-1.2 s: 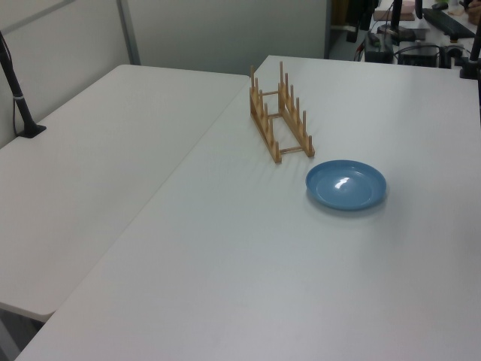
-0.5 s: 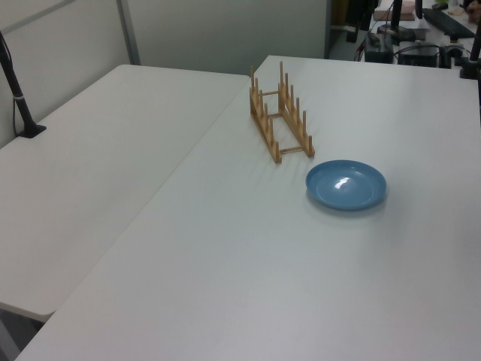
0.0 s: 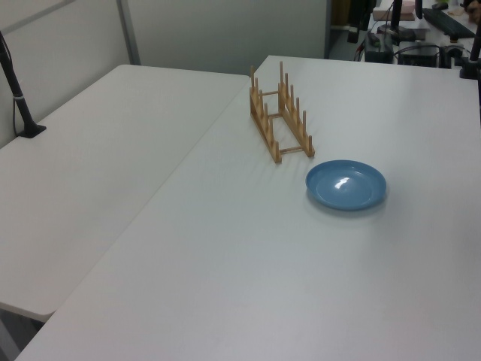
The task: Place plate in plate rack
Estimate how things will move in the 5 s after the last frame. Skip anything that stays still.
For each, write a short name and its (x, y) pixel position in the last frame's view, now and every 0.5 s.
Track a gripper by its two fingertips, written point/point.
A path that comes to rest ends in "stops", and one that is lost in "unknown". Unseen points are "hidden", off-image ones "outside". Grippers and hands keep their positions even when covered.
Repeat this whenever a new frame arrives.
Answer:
blue plate: (346, 185) (346, 185) (346, 185) (346, 185) (346, 185) (346, 187) (346, 188) (345, 185) (336, 166) (318, 113) (298, 66)
gripper: (362, 31)/(352, 42) (361, 38)/(365, 51) (358, 75)/(363, 90) (353, 112)/(358, 128) (344, 144)/(348, 161) (343, 162)/(343, 167) (343, 165)/(343, 169) (342, 164)/(342, 166) (335, 142)/(335, 143) (323, 89)/(323, 90) (310, 30)/(309, 32)

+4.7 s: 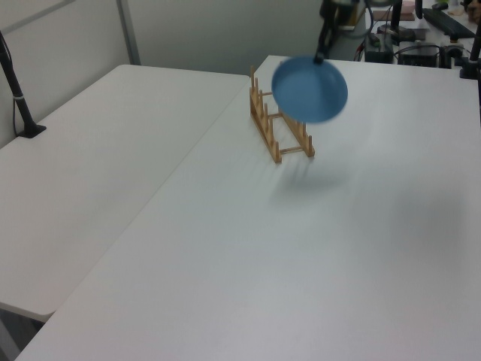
blue plate: (310, 89) (294, 58) (290, 51) (288, 61) (287, 77) (284, 88) (282, 98) (286, 102) stops
gripper: (317, 65)/(317, 66) (306, 28)/(306, 29) (303, 15)/(303, 17) (300, 27)/(300, 29) (298, 39)/(297, 41) (295, 49)/(295, 51) (290, 63)/(290, 66) (294, 49)/(286, 74) (304, 46)/(283, 65) (333, 57)/(307, 71) (361, 48)/(333, 57)

